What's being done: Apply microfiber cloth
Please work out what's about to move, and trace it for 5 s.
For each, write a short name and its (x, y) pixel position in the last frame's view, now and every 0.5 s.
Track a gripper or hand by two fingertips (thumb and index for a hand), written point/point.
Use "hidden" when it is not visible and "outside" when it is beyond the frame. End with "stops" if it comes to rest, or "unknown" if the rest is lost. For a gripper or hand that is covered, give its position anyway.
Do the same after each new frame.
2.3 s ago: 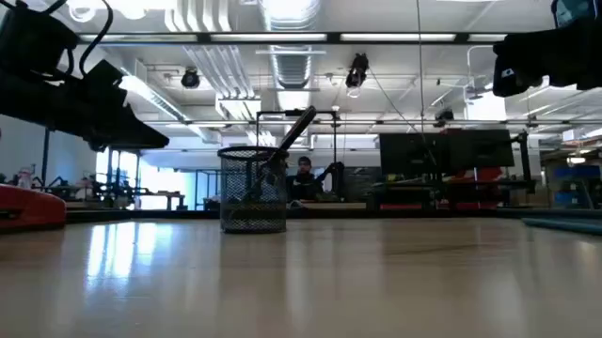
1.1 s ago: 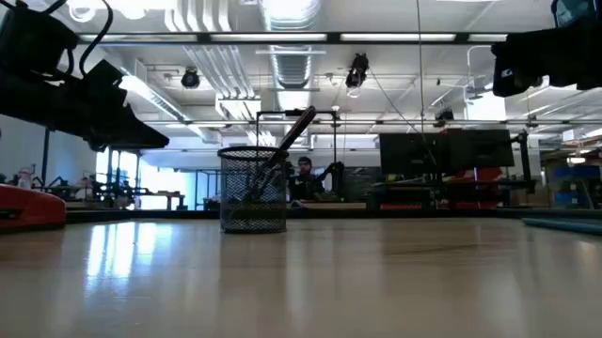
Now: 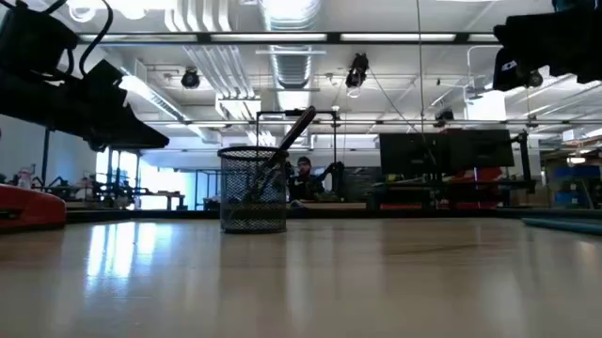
black mesh pen cup: (253, 190) (253, 190) (253, 190) (253, 190) (253, 190) (253, 190) (253, 190) (253, 190) (253, 190) (253, 190) (268, 190)
red and black scissors: (277, 158) (277, 158) (277, 158) (277, 158) (277, 158) (277, 158) (277, 158) (277, 158) (277, 158) (277, 158) (293, 156)
left gripper: (169, 140)/(166, 146) (168, 141)/(166, 146) (170, 138)/(167, 143) (176, 108)/(172, 117) (179, 108)/(174, 118) (190, 88)/(188, 98) (211, 63)/(212, 75) (211, 53)/(218, 69) (187, 131)/(184, 137) (215, 187)/(210, 196) (242, 183)/(238, 191)
right gripper: (494, 29)/(498, 36) (468, 52)/(474, 41) (458, 74)/(459, 80) (451, 99)/(454, 104) (441, 111)/(446, 115) (441, 118)/(448, 123) (457, 126)/(466, 133) (460, 135)/(470, 141) (465, 131)/(473, 136) (471, 145)/(481, 150) (465, 164)/(476, 170)
hand on the left: outside outside outside (555, 199)/(548, 207) (504, 201)/(497, 209) (440, 203)/(433, 210) (394, 204)/(387, 211) (388, 205)/(382, 213) (387, 204)/(380, 211) (411, 201)/(407, 208) outside
hand on the right: outside outside outside (585, 137)/(591, 150) (502, 141)/(507, 155) (441, 140)/(446, 153) (412, 137)/(417, 149) (406, 137)/(412, 150) (412, 138)/(417, 151) (404, 144)/(409, 157) (398, 148)/(402, 161)

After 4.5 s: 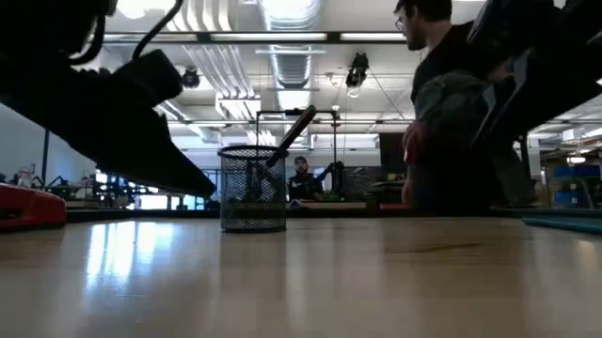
black mesh pen cup: (253, 190) (268, 190) (293, 190) (358, 191) (418, 191) (433, 191) stops
red and black scissors: (277, 158) (293, 156) (317, 155) (375, 154) (433, 155) (448, 153) (451, 153) (451, 153) (446, 154) (438, 156) (433, 158)
left gripper: (215, 187)/(210, 196) (242, 183)/(238, 191) (278, 182)/(275, 190) (350, 195)/(346, 202) (406, 197)/(402, 205) (384, 192)/(380, 201) (329, 174)/(326, 186) (312, 175)/(313, 184) (308, 181)/(309, 189) (305, 186)/(305, 193) (302, 190)/(301, 198)
right gripper: (471, 145)/(481, 150) (465, 164)/(476, 170) (462, 180)/(474, 185) (467, 184)/(479, 189) (475, 195)/(484, 199) (463, 187)/(470, 190) (454, 192)/(462, 197) (440, 201)/(452, 205) (426, 198)/(441, 203) (413, 192)/(430, 198) (405, 188)/(425, 195)
hand on the right: (404, 144)/(409, 157) (398, 148)/(402, 161) (395, 152)/(399, 165) (411, 157)/(416, 169) (440, 169)/(445, 179) outside outside outside outside outside outside

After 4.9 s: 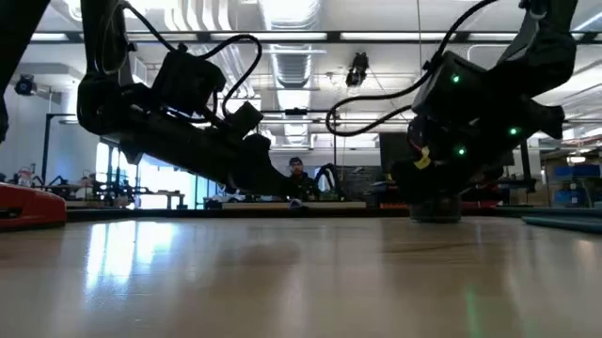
black mesh pen cup: (435, 192) (450, 192) (465, 193) stops
red and black scissors: (433, 158) hidden hidden (474, 164) stops
left gripper: (302, 190)/(301, 197) (301, 193)/(299, 200) (299, 197)/(297, 203) (294, 189)/(291, 195) (287, 180)/(285, 186) (289, 173)/(285, 180) (299, 149)/(293, 159) (306, 118)/(300, 131) (312, 100)/(308, 116) (313, 100)/(307, 117) (312, 102)/(304, 121)
right gripper: (403, 188)/(421, 194) (416, 191)/(437, 196) (430, 194)/(453, 199) (426, 165)/(446, 173) (435, 134)/(446, 141) outside outside outside outside outside outside

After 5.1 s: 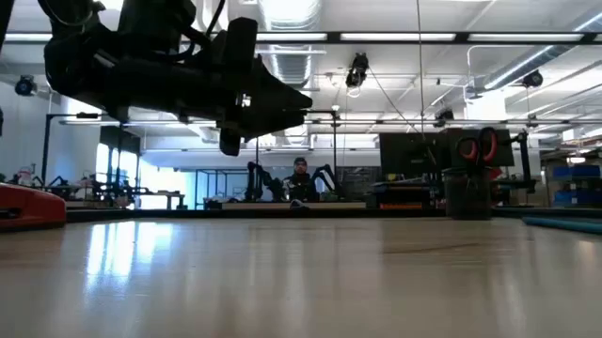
orange spray bottle: hidden hidden hidden hidden (583, 47) (460, 79) (391, 109) (353, 133) (352, 134) stops
left gripper: (312, 102)/(304, 121) (312, 103)/(303, 122) (311, 108)/(301, 126) (308, 123)/(298, 138) (292, 145)/(283, 156) (279, 116)/(273, 130) (295, 70)/(293, 86) (316, 33)/(318, 50) (333, 35)/(338, 45) (352, 34)/(358, 40) (362, 38)/(367, 44)
right gripper: outside outside outside outside outside outside outside (333, 13)/(359, 42) (332, 6)/(353, 32) (357, 1)/(370, 14) (424, 9)/(431, 12)

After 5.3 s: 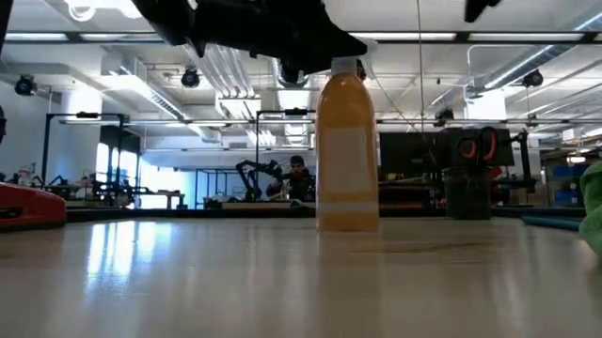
orange spray bottle: (346, 137) (309, 135) (272, 132) (233, 130) (189, 128) (160, 127) stops
green microfiber cloth: (594, 210) (594, 210) (594, 210) (594, 210) (594, 209) (591, 205) (580, 205) (576, 205) (576, 205) (574, 204) (569, 201)
teal smartphone: (572, 225) (572, 225) (572, 225) (572, 225) (572, 225) (572, 225) (547, 231) (542, 232) (542, 232) (525, 233) (496, 236)
left gripper: (361, 44)/(367, 50) (328, 39)/(332, 48) (294, 35)/(298, 46) (257, 31)/(262, 44) (208, 33)/(224, 40) (167, 36)/(196, 43) outside (305, 5)/(311, 13) (372, 41)/(363, 57) (403, 120)/(391, 128) (404, 143)/(393, 152)
right gripper: (467, 19)/(472, 22) outside outside outside outside (576, 188)/(594, 197) (519, 183)/(532, 188) (534, 148)/(546, 151) outside (564, 214)/(591, 221) (545, 216)/(573, 223)

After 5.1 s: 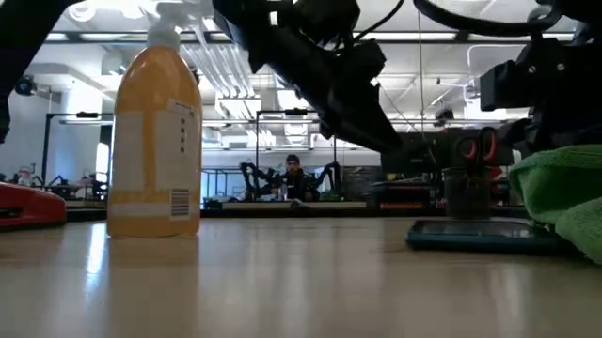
green microfiber cloth: (568, 201) (566, 202) (560, 207) (543, 223) (541, 224) (536, 226) stops
teal smartphone: (490, 237) (479, 236) (458, 235) (409, 234) (395, 230) (334, 215) (324, 199) (334, 190) (337, 145) (334, 105) (331, 96)
left gripper: (404, 145)/(392, 154) (378, 175)/(370, 183) (354, 204)/(349, 211) (338, 222)/(333, 227) (330, 221)/(324, 226) (327, 218)/(320, 223) (325, 217)/(318, 223) (325, 196)/(318, 203) (328, 166)/(309, 175) (328, 137)/(296, 146) (325, 120)/(287, 129)
right gripper: (540, 216)/(568, 223) (522, 220)/(550, 225) (495, 221)/(525, 227) (442, 211)/(478, 230) (424, 204)/(457, 225) (389, 186)/(403, 205) (378, 170)/(384, 197) (382, 159)/(381, 181) (384, 107)/(377, 128) (378, 65)/(370, 84) (369, 57)/(367, 72)

